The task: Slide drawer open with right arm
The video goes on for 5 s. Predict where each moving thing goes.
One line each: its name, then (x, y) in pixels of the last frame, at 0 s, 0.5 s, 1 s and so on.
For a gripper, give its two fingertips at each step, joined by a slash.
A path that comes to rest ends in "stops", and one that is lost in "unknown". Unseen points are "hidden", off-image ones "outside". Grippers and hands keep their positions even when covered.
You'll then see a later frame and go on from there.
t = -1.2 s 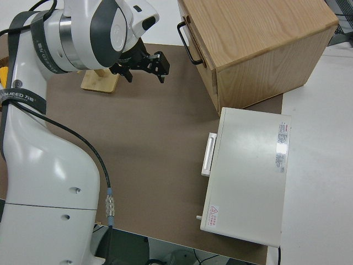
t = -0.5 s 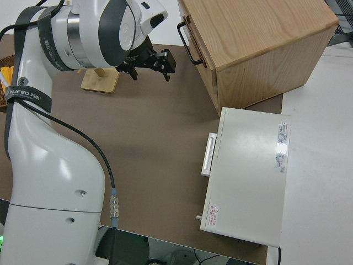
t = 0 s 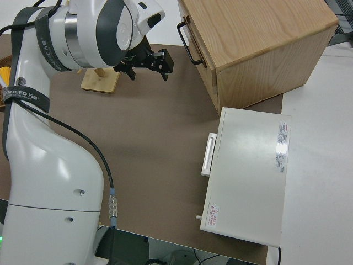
wooden drawer with black handle: (231, 33) (231, 33) (231, 33) (231, 33) (231, 33) (231, 33) (231, 33) (231, 33) (231, 33) (216, 39) (196, 47)
robot's right gripper: (166, 79)/(136, 78) (164, 77)/(134, 77) (158, 70)/(131, 74) (141, 68)/(125, 77) (153, 58)/(147, 74) (170, 40)/(170, 59) (180, 33)/(183, 53) (191, 31)/(194, 50) (192, 38)/(193, 42) (190, 38)/(191, 43) (166, 48)/(167, 52)

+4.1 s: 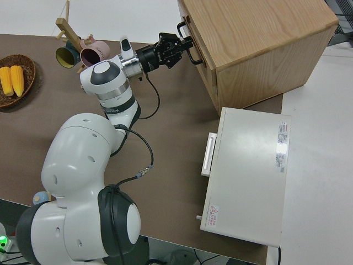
wooden drawer with black handle: (231, 33) (211, 41) (191, 49) (174, 56) (165, 59) (162, 61) stops
small green packet: hidden hidden hidden (159, 76) (149, 80) (146, 82) stops
robot's right gripper: (192, 38)/(193, 42) (187, 40)/(187, 44) (154, 53)/(155, 57) (131, 63)/(132, 67) (121, 68)/(123, 71) (119, 68)/(121, 72) (113, 63)/(121, 76) (110, 62)/(120, 79) (98, 71)/(107, 86) (82, 76)/(84, 89) (89, 77)/(82, 87)

